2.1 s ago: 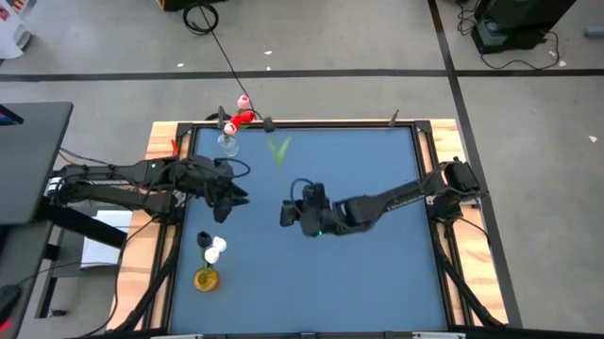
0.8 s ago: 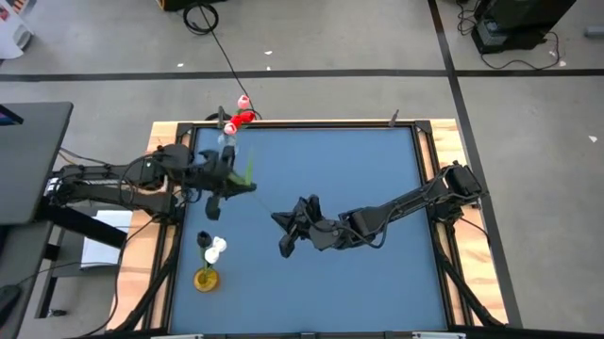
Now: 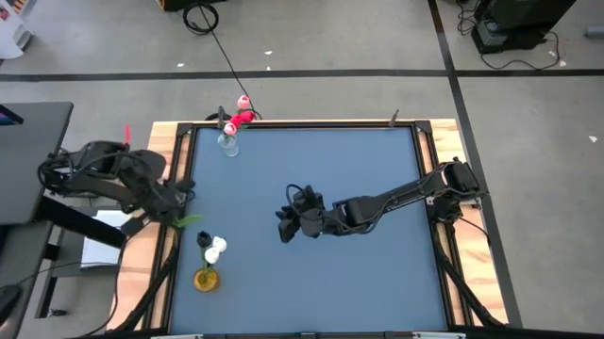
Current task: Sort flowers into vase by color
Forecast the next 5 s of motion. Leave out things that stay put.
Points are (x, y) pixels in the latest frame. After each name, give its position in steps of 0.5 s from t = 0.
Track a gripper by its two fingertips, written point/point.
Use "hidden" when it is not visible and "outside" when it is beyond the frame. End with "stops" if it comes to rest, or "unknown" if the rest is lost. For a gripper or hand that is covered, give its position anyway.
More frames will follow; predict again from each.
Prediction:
green leafy stem: (187, 223) (186, 251) (185, 260) (185, 261) (185, 261) (189, 265) (186, 263) (181, 260) stops
robot's left gripper: (184, 230)/(183, 231) (187, 262)/(186, 263) (191, 270)/(189, 271) (197, 265)/(184, 274) (178, 259)/(162, 271) (191, 272)/(174, 284) (183, 263)/(166, 275) (198, 226)/(183, 245) (235, 204)/(234, 205) (245, 172)/(245, 172) (236, 179)/(236, 179)
robot's right gripper: (276, 213)/(282, 208) (278, 212)/(284, 208) (278, 224)/(284, 221) (277, 227)/(282, 222) (277, 220)/(282, 216) (275, 212)/(279, 204) (275, 211)/(281, 198) (274, 179)/(280, 168) (321, 144)/(322, 143) (345, 147)/(345, 146) (356, 161)/(356, 160)

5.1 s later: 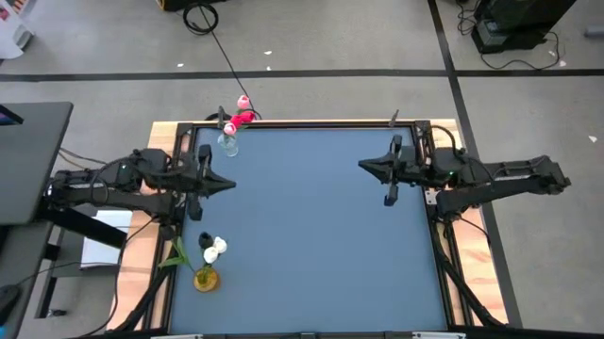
robot's left gripper: (236, 184)/(235, 184) (234, 190)/(234, 190) (222, 184)/(222, 184) (223, 188)/(223, 188) (229, 192)/(229, 193) (231, 193)/(231, 194) (235, 194)/(235, 195) stops
robot's right gripper: (358, 163)/(358, 162) (368, 175)/(368, 175) (373, 178)/(373, 178) (381, 182)/(381, 182) (378, 188)/(378, 188) (380, 190)/(380, 190) (377, 191)/(377, 191) (377, 186)/(377, 183) stops

